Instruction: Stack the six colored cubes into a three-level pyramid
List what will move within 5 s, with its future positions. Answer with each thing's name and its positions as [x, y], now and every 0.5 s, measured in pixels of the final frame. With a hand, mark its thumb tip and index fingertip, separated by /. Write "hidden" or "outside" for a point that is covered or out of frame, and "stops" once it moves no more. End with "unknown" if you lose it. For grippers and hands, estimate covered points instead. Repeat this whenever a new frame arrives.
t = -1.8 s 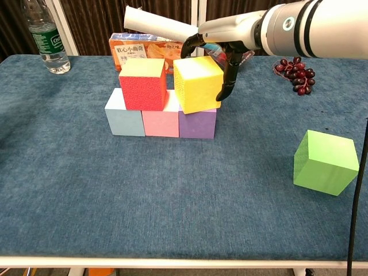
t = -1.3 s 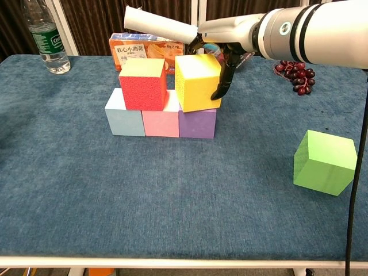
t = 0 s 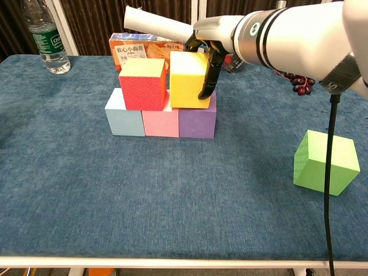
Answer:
yellow cube: [190, 79] [188, 81] [186, 82] [183, 83] stops
five-fingered robot hand: [201, 97]/[186, 55] [198, 99]/[185, 57] [196, 99]/[183, 58] [194, 101]/[181, 59] [193, 101]/[180, 59] [192, 101]/[177, 55] [200, 96]/[182, 42] [214, 83]/[195, 26] [214, 80]/[196, 25] [206, 85]/[187, 31] [216, 80]/[192, 20]

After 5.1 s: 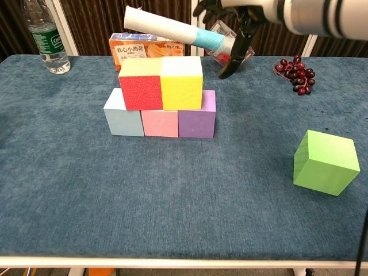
five-fingered robot hand: [220, 76]/[194, 15] [171, 92]/[133, 27] [149, 92]/[118, 54] [143, 95]/[117, 64] [148, 96]/[122, 64] [147, 88]/[119, 45] [197, 72]/[174, 17] [241, 90]/[222, 44] [245, 119]/[226, 89] [236, 126]/[219, 101] [232, 126]/[216, 102]

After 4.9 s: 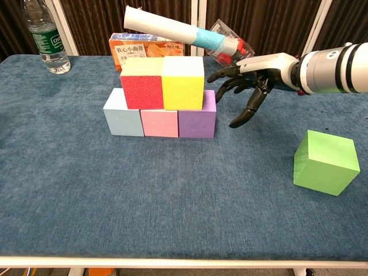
green cube: [325, 162] [325, 162] [325, 162] [325, 162] [325, 162] [313, 136] [258, 67] [187, 29] [155, 34] [145, 45] [147, 46]
five-fingered robot hand: [232, 125]/[216, 102] [234, 128]/[216, 102] [300, 115]/[266, 80] [367, 124]/[318, 85] [364, 159]/[288, 116] [345, 144]/[280, 111] [287, 80]/[231, 49] [211, 43]/[162, 11] [179, 44]/[132, 11] [174, 51]/[122, 16] [178, 50]/[131, 4]

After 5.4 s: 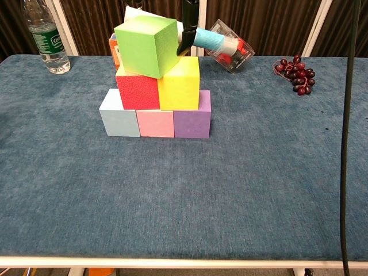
green cube: [147, 46] [147, 46] [147, 46] [147, 46] [146, 45] [143, 39] [138, 28] [157, 29] [153, 37] [154, 42] [154, 45]
five-fingered robot hand: [178, 53]/[130, 6] [181, 52]/[137, 0] [166, 61]/[148, 13] [153, 60]/[146, 15] [148, 57]/[149, 21] [145, 48]/[147, 21] [145, 37]/[141, 9] [170, 38]/[156, 10] [166, 47]/[147, 17] [167, 53]/[148, 22] [166, 56]/[147, 23]

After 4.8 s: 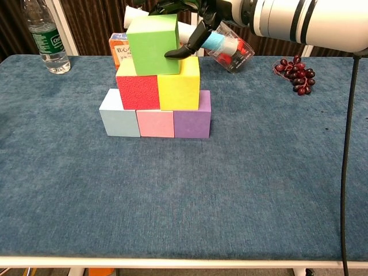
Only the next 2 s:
five-fingered robot hand: [166, 55]/[148, 24] [166, 57]/[147, 22] [171, 40]/[157, 0] [254, 2]/[241, 0] outside

